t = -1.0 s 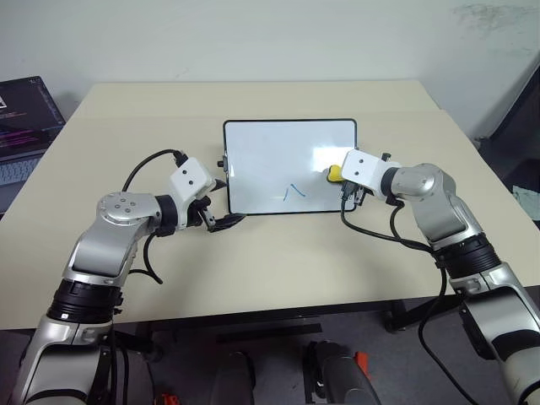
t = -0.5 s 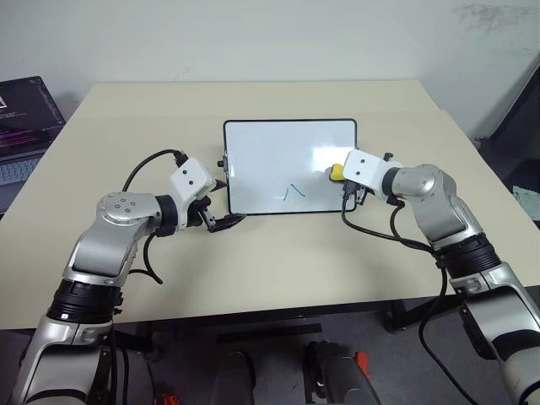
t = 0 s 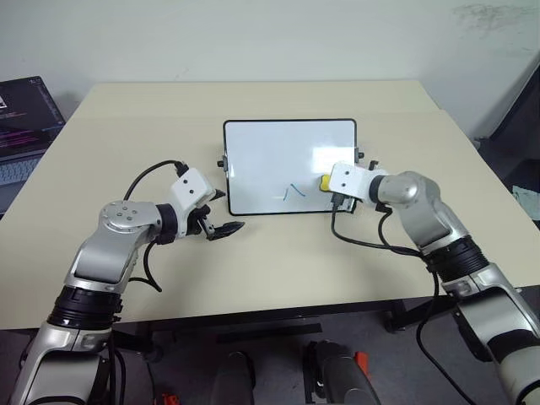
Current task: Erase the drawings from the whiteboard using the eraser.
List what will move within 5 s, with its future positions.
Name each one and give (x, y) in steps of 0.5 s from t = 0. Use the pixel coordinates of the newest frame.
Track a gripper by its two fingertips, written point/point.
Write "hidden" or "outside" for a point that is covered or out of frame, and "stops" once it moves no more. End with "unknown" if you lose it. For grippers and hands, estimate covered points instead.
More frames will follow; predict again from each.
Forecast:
yellow and black eraser: (331, 183) hidden hidden hidden hidden (302, 164) hidden hidden (330, 165) (391, 177) (450, 203)
left gripper: (226, 194)/(246, 223) (226, 196)/(245, 225) (226, 197)/(245, 226) (227, 196)/(246, 224) (228, 195)/(246, 224) (228, 195)/(247, 224) (228, 195)/(247, 224) (228, 195)/(247, 224) (229, 195)/(248, 224) (269, 201)/(285, 233) (319, 207)/(331, 243)
right gripper: (327, 190)/(333, 175) (310, 203)/(312, 188) (302, 197)/(304, 182) (293, 182)/(297, 166) (286, 205)/(286, 190) (292, 184)/(293, 168) (291, 192)/(292, 177) (292, 183)/(294, 168) (314, 171)/(320, 155) (385, 183)/(395, 170) (442, 205)/(451, 196)

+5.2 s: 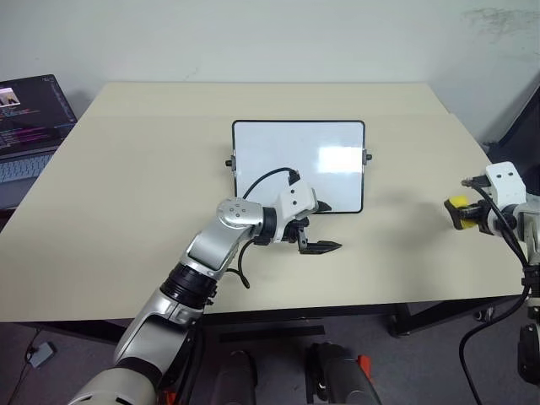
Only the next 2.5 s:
yellow and black eraser: (460, 213) (463, 225) stops
left gripper: (332, 208)/(343, 245) (338, 209)/(347, 247) (335, 208)/(345, 245) (261, 150)/(287, 174) (194, 147)/(229, 156) (165, 163)/(202, 163)
right gripper: (451, 213)/(460, 206) (455, 223)/(463, 216) (448, 222)/(467, 212) (403, 184)/(431, 166) (386, 178)/(419, 168) (380, 186)/(414, 185)

